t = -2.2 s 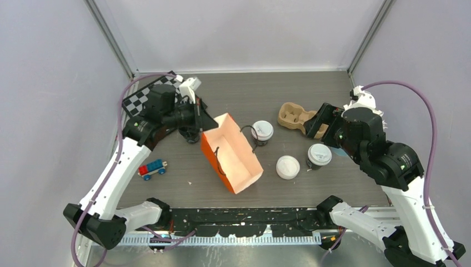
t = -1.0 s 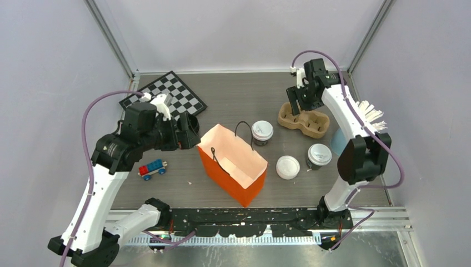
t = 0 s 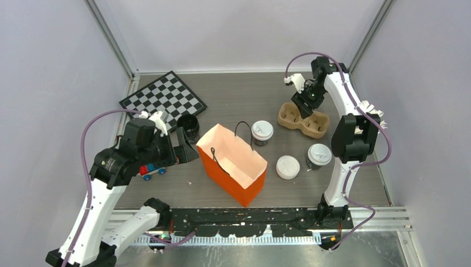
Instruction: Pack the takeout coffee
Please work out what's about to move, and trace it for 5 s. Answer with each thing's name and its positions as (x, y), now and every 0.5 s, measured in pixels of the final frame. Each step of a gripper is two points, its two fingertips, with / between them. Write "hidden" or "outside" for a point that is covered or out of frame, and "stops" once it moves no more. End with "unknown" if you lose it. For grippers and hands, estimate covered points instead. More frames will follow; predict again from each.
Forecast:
brown pulp cup carrier: (303, 119) (303, 119) (303, 119) (303, 119) (303, 119) (304, 114) (299, 106) (282, 82) (258, 69) (244, 81) (235, 100)
robot's left gripper: (176, 159)/(198, 154) (177, 160)/(197, 155) (177, 159)/(198, 154) (177, 158)/(198, 153) (176, 158)/(197, 152) (176, 158)/(197, 152) (177, 156)/(198, 150) (180, 148)/(201, 143) (183, 147)/(203, 143) (185, 146)/(204, 139) (187, 140)/(201, 129)
robot's right gripper: (303, 118)/(309, 110) (303, 119)/(308, 111) (303, 120)/(307, 113) (302, 121)/(306, 115) (303, 120)/(306, 115) (303, 115)/(306, 111) (299, 109)/(303, 104) (281, 81)/(287, 76) (256, 73)/(263, 68) (223, 80)/(229, 76) (213, 95)/(219, 93)

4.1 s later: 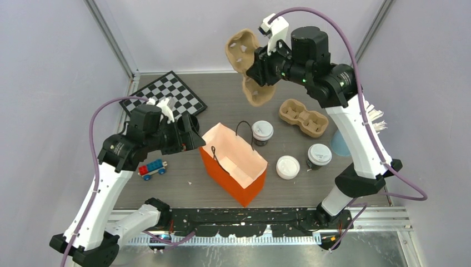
orange paper bag: (232, 164) (232, 164) (232, 164) (232, 164) (233, 164) (233, 164) (238, 167) (241, 169) (235, 171) (230, 172) (230, 171)
brown pulp cup carrier: (250, 67) (241, 86) (233, 105) (226, 123) (231, 136) (236, 148) (241, 156) (243, 162) (237, 166) (234, 172) (233, 174)
robot's left gripper: (184, 146)/(204, 142) (183, 144)/(201, 135) (188, 141)/(201, 129) (192, 145)/(203, 135) (199, 142)/(204, 137) (201, 141)/(204, 138) (195, 140)/(203, 132) (195, 139)/(204, 130) (184, 138)/(196, 129) (171, 143)/(187, 134) (169, 148)/(188, 138)
robot's right gripper: (248, 71)/(255, 66) (219, 85)/(224, 82) (211, 107)/(217, 104) (224, 125)/(231, 122) (229, 145)/(235, 140) (234, 151)/(240, 145) (238, 158)/(243, 152) (242, 164)/(246, 157) (235, 169)/(239, 160) (229, 175)/(232, 165) (229, 172)/(235, 157)

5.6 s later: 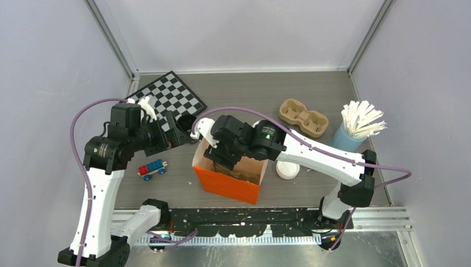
orange paper bag: (230, 170) (230, 170) (230, 170) (230, 170) (230, 170) (231, 165) (232, 159) (232, 159) (230, 159) (226, 158) (224, 159)
brown pulp cup carrier: (233, 174) (233, 174) (233, 174) (233, 174) (233, 174) (234, 170) (234, 166) (234, 166) (232, 166) (229, 166) (228, 166)
robot's left gripper: (168, 146)/(190, 139) (173, 147)/(192, 141) (178, 149)/(194, 144) (183, 146)/(197, 140) (194, 144)/(205, 141) (205, 135)/(205, 135) (194, 128)/(209, 127) (191, 139)/(209, 137) (200, 142)/(201, 142) (194, 143)/(200, 143) (191, 142)/(200, 142)
robot's right gripper: (222, 161)/(228, 145) (212, 141)/(223, 127) (208, 121)/(227, 106) (224, 124)/(243, 109) (237, 130)/(253, 118) (237, 123)/(237, 123) (231, 126)/(249, 114) (266, 107)/(288, 104) (265, 115)/(284, 116) (261, 127)/(279, 126) (260, 124)/(278, 122)

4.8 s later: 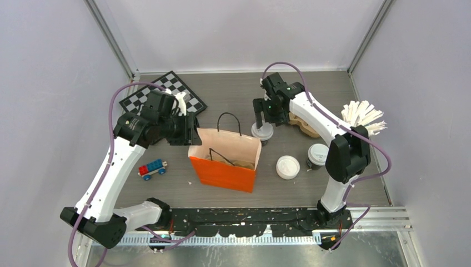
dark coffee cup with white lid: (319, 156) (319, 156) (319, 156) (319, 156) (319, 156) (319, 156) (319, 156) (317, 155) (308, 139) (281, 133) (254, 127)
robot's right gripper: (259, 127)/(276, 125) (280, 119)/(299, 121) (308, 136)/(329, 146) (315, 143)/(335, 155) (312, 145)/(332, 157) (313, 145)/(332, 157) (312, 147)/(331, 159) (312, 148)/(329, 159) (303, 130)/(322, 139) (278, 98)/(300, 100) (251, 119)/(271, 112)

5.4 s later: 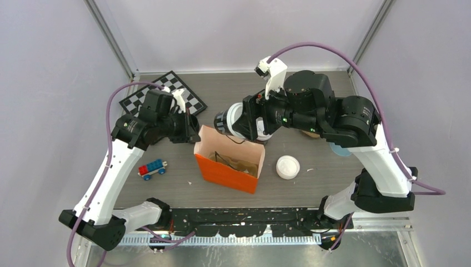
dark coffee cup with white lid: (233, 122) (228, 119) (230, 138) (234, 151) hidden hidden hidden hidden hidden hidden hidden
robot's left gripper: (199, 139)/(200, 139) (201, 136)/(201, 136) (204, 134)/(205, 134) (202, 129)/(210, 128) (189, 145)/(203, 144) (182, 130)/(199, 131) (196, 126)/(206, 128) (206, 125)/(207, 126) (211, 121)/(211, 121) (214, 115)/(215, 115) (196, 136)/(207, 138)
robot's right gripper: (235, 125)/(254, 111) (229, 122)/(248, 107) (230, 141)/(246, 124) (234, 157)/(247, 138) (233, 167)/(243, 145) (234, 166)/(243, 144) (238, 167)/(247, 145) (238, 162)/(248, 140) (233, 151)/(243, 130) (240, 141)/(250, 120) (239, 161)/(246, 139)

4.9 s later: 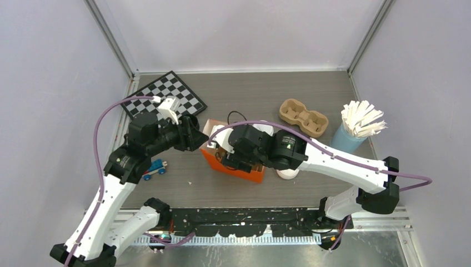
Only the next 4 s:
orange paper bag: (234, 151) (232, 158) (233, 162) (237, 152) (238, 153) (237, 154) stops
brown pulp cup carrier: (236, 158) hidden hidden hidden hidden hidden hidden hidden (241, 150)
robot's left gripper: (197, 134)/(208, 136) (193, 149)/(204, 151) (201, 158)/(201, 158) (206, 149)/(207, 150) (197, 157)/(205, 160) (202, 159)/(205, 160) (198, 157)/(205, 160) (200, 152)/(209, 154) (208, 154)/(208, 154)
robot's right gripper: (239, 159)/(246, 138) (236, 173)/(241, 150) (237, 175)/(242, 153) (238, 162)/(243, 140) (238, 169)/(243, 147) stops

